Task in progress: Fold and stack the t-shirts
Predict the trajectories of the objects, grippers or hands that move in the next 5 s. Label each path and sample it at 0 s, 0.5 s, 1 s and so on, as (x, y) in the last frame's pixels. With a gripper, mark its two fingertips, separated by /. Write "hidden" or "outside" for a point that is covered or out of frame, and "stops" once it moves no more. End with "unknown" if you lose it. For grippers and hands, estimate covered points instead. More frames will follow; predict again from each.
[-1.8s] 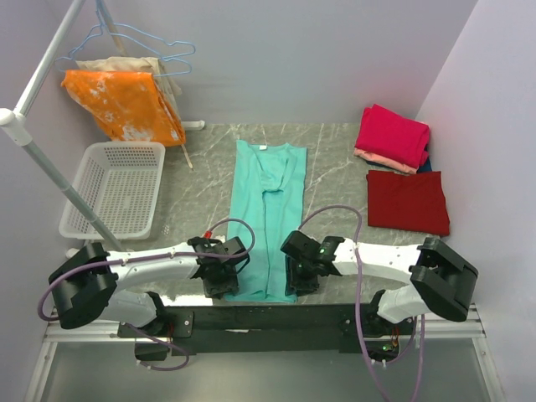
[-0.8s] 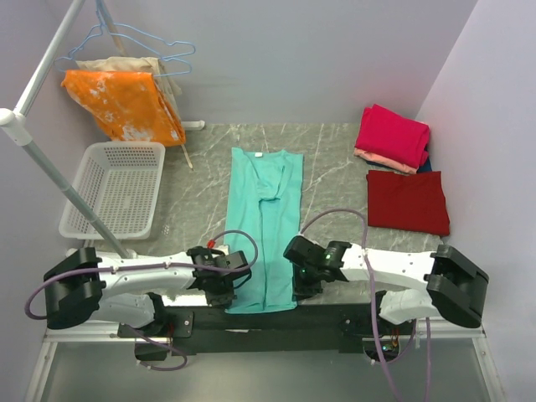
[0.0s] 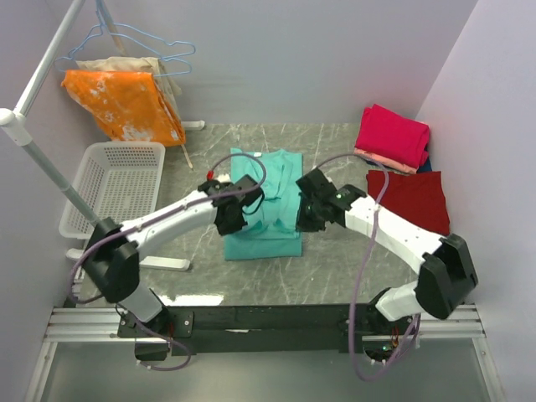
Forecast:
teal t-shirt: (265, 205) (264, 199) (263, 195) (263, 195) (263, 195) (263, 195) (263, 195) (263, 195) (264, 192) stops
robot's left gripper: (231, 231)/(231, 231) (237, 193)/(238, 193) (218, 173)/(237, 168) (218, 184)/(230, 182) (232, 201)/(244, 200) (229, 196)/(242, 195) (225, 187)/(238, 186) (236, 201)/(249, 199) (239, 207)/(251, 206) (232, 186)/(244, 184) (221, 176)/(234, 174)
robot's right gripper: (298, 229)/(298, 229) (291, 199)/(291, 199) (296, 178)/(303, 181) (295, 197)/(298, 198) (276, 195)/(279, 196) (278, 181)/(279, 182) (292, 172)/(294, 173) (312, 163)/(314, 165) (316, 165)/(319, 166) (317, 165)/(320, 167) (317, 170)/(320, 171)

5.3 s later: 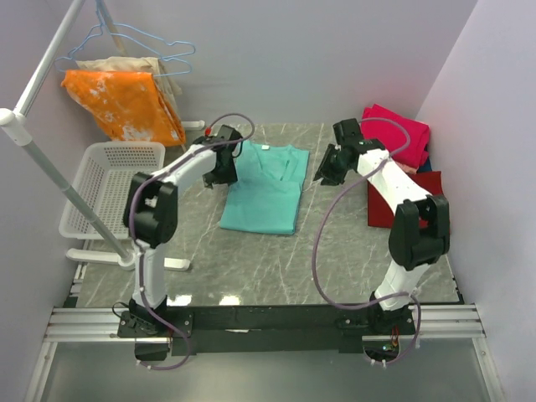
teal t-shirt: (265, 189) (265, 189) (265, 189) (265, 190) (265, 190) (265, 190) (262, 194) (266, 209) (271, 224) (271, 229) (271, 220)
robot's left gripper: (214, 187)/(229, 185) (219, 219)/(235, 216) (222, 218)/(237, 215) (220, 222)/(234, 219) (221, 227)/(230, 225) (224, 228)/(227, 227) (226, 230)/(226, 230) (233, 250)/(233, 250) (237, 271)/(237, 271) (236, 273)/(236, 273) (234, 251)/(234, 251)
robot's right gripper: (314, 180)/(320, 183) (286, 229)/(296, 232) (285, 228)/(293, 230) (285, 233)/(288, 234) (286, 234)/(287, 235) (287, 235)/(287, 235) (287, 235)/(287, 235) (298, 253)/(298, 253) (308, 266)/(308, 266) (312, 268)/(312, 268) (308, 243)/(308, 243)

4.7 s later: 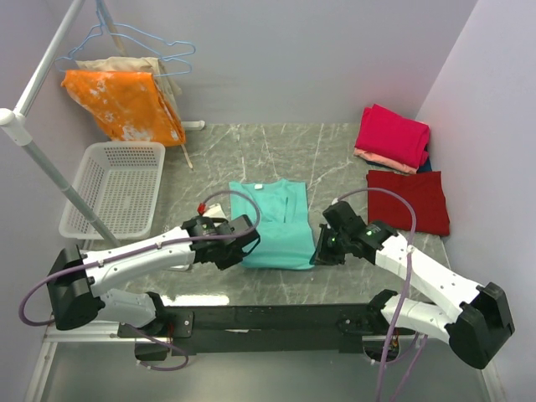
teal t-shirt: (271, 225) (270, 217) (270, 213) (269, 205) (268, 198) (268, 192) stops
robot's left gripper: (236, 260)/(236, 260) (232, 243)/(232, 243) (234, 210)/(234, 210) (237, 183)/(237, 183) (231, 171)/(243, 167) (225, 161)/(246, 155) (229, 169)/(243, 167) (237, 171)/(248, 169) (231, 170)/(245, 168) (225, 161)/(240, 159) (228, 158)/(242, 155)
robot's right gripper: (312, 261)/(312, 261) (307, 234)/(307, 234) (310, 209)/(310, 209) (303, 185)/(303, 185) (298, 166)/(300, 167) (305, 172)/(310, 174) (287, 181)/(290, 182) (277, 195)/(279, 196) (281, 213)/(283, 214) (284, 218)/(285, 218) (282, 183)/(284, 184)

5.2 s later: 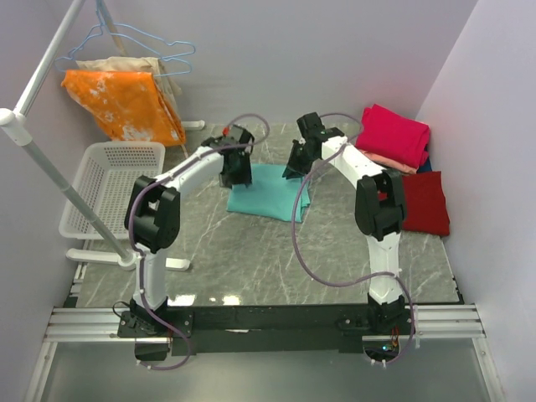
teal t-shirt: (268, 192) (268, 193) (268, 193) (268, 193) (268, 193) (264, 193) (262, 193) (303, 196) (353, 189) (392, 185) (403, 188)
robot's left gripper: (233, 187)/(247, 185) (224, 208)/(238, 208) (214, 210)/(229, 209) (202, 197)/(221, 195) (191, 201)/(209, 197) (188, 200)/(206, 196) (184, 199)/(202, 194) (186, 199)/(204, 194) (188, 196)/(206, 192) stops
robot's right gripper: (284, 177)/(286, 178) (294, 191)/(295, 192) (299, 193)/(299, 193) (303, 182)/(323, 191) (300, 193)/(319, 202) (285, 193)/(300, 200) (286, 202)/(286, 202) (327, 203)/(327, 203) (389, 186)/(389, 186) (424, 186)/(424, 186) (437, 190)/(437, 190)

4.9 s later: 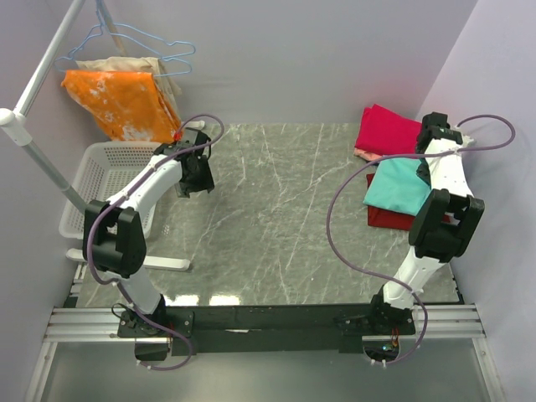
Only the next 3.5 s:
robot's left gripper: (191, 196)/(208, 191) (191, 194)/(208, 190) (191, 195)/(209, 190) (192, 195)/(209, 191) (192, 197)/(210, 193) (189, 196)/(208, 191) (183, 193)/(211, 186) (199, 193)/(227, 189)
robot's right gripper: (437, 189)/(437, 189) (430, 200)/(430, 200) (429, 194)/(442, 202) (415, 178)/(428, 185) (374, 193)/(386, 199) (361, 193)/(371, 197) (335, 178)/(349, 182) (306, 194)/(319, 195)

